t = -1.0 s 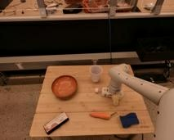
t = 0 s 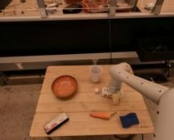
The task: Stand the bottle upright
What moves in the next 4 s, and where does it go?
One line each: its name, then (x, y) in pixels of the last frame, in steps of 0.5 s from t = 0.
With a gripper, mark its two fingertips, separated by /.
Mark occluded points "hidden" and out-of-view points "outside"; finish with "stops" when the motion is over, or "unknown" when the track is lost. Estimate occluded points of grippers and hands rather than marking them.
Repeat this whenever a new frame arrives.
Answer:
robot's right gripper: (113, 104)/(107, 90) (112, 102)/(106, 89) (112, 102)/(105, 88) (112, 102)/(105, 88) (111, 102)/(105, 88) (112, 102)/(105, 88) (111, 101)/(105, 90) (111, 101)/(106, 90) (110, 97)/(108, 93)

